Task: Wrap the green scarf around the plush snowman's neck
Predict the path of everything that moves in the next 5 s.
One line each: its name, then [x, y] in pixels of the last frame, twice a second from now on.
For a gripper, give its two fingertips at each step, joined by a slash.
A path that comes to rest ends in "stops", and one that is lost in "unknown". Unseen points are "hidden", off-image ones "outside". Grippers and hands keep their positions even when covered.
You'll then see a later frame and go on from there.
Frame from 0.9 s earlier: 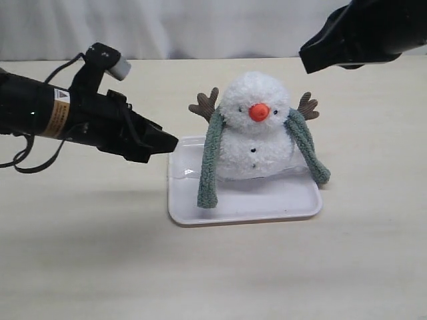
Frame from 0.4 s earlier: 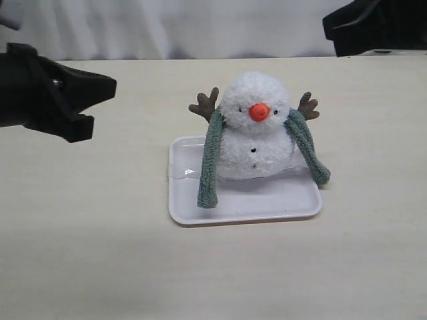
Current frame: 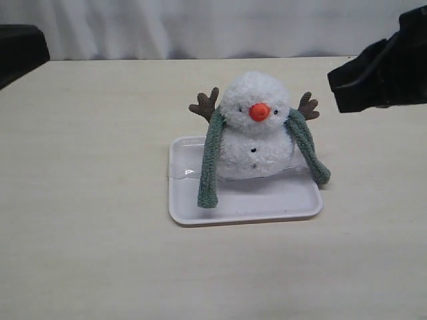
left gripper: [49, 57]/[44, 37] [25, 74]/[16, 53] outside outside outside outside outside outside outside outside outside
right gripper: [340, 109]/[330, 77] [324, 145]/[318, 131] [406, 56]/[408, 35] outside outside outside outside outside outside outside outside

